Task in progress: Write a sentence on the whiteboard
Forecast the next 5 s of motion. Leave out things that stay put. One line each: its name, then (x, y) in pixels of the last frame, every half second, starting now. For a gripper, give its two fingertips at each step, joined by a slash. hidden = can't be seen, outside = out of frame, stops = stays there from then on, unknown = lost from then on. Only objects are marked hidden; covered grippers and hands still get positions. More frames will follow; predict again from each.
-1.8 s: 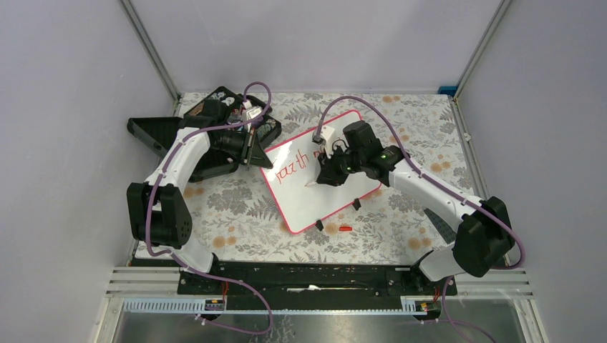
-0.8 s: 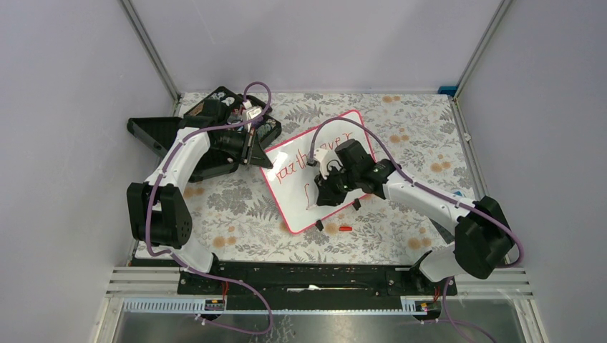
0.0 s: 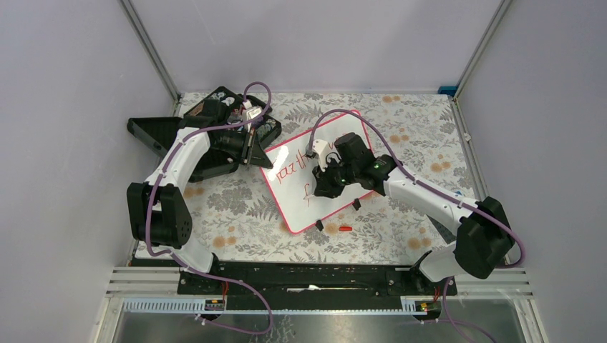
white marker pen: (319, 192) (324, 187) (328, 184) (329, 182) (328, 183) (327, 186) (329, 186) (332, 183) (333, 184) stops
robot's right gripper: (315, 193)/(317, 191) (323, 188)/(324, 186) (327, 184)/(328, 182) (328, 182)/(329, 181) (326, 183)/(327, 181) (325, 185)/(326, 184) (328, 187)/(329, 185) (329, 179)/(330, 178) (329, 182)/(331, 180) stops

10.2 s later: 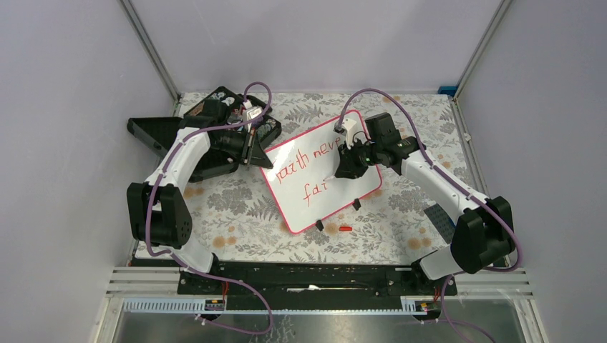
robot's right gripper: (336, 175)/(337, 173) (340, 170)/(341, 168) (340, 168)/(341, 166) (342, 180)/(343, 178) (344, 179)/(345, 178) (347, 171)/(348, 170) (347, 169)/(349, 168) (345, 170)/(347, 168) (345, 171)/(347, 170) (347, 173)/(348, 172) (350, 175)/(352, 174)

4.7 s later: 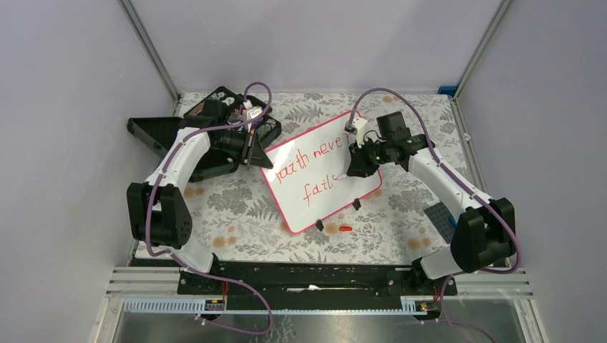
white marker pen: (349, 173) (350, 177) (349, 180) (352, 177) (354, 175) (354, 168) (384, 150) (400, 150) stops
robot's left gripper: (273, 166)/(273, 166) (273, 166)/(273, 166) (273, 166)/(273, 166) (273, 166)/(273, 166) (273, 166)/(273, 166) (268, 165)/(273, 167) (268, 137)/(276, 145) (344, 200)/(346, 213) (351, 224)/(351, 236) (345, 225)/(346, 236) (346, 231)/(346, 232)
robot's right gripper: (348, 173)/(349, 172) (350, 178)/(352, 177) (346, 180)/(347, 179) (353, 176)/(354, 174) (353, 176)/(355, 175) (351, 166)/(352, 165) (383, 147)/(385, 147) (399, 151)/(401, 152) stops

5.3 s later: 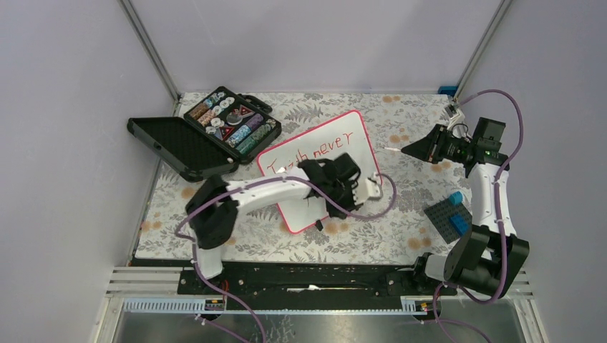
white marker pen: (402, 151) (376, 157) (356, 164) (349, 171) (348, 171) (347, 171) (346, 171) (346, 172) (345, 172) (343, 174) (340, 176)
robot's left gripper: (344, 215)/(344, 216) (323, 177)/(324, 179) (319, 176)/(319, 177) (319, 176)/(319, 177) (318, 179)/(318, 180) (319, 181)/(319, 182) stops
robot's right gripper: (402, 149)/(403, 149) (369, 158)/(369, 157) (354, 162)/(354, 161) (347, 170)/(348, 169) (347, 169)/(347, 168) (345, 170)/(346, 169) (345, 170)/(345, 169) (345, 170)/(345, 169) (344, 170)/(345, 169) (343, 172)/(343, 171) (338, 175)/(339, 174)

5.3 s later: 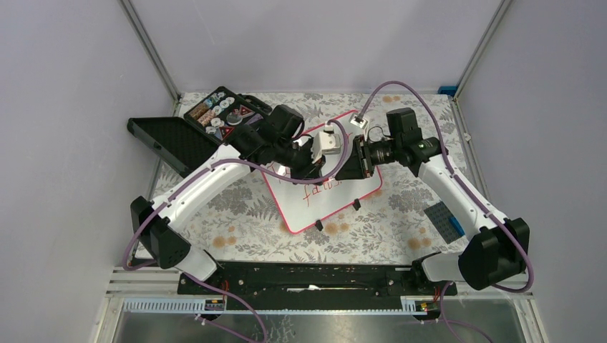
red marker cap: (320, 180) (313, 182) (307, 185) (309, 186) (310, 187) stops
robot's left gripper: (322, 181)/(322, 182) (315, 180)/(315, 181) (307, 187)/(307, 188) stops

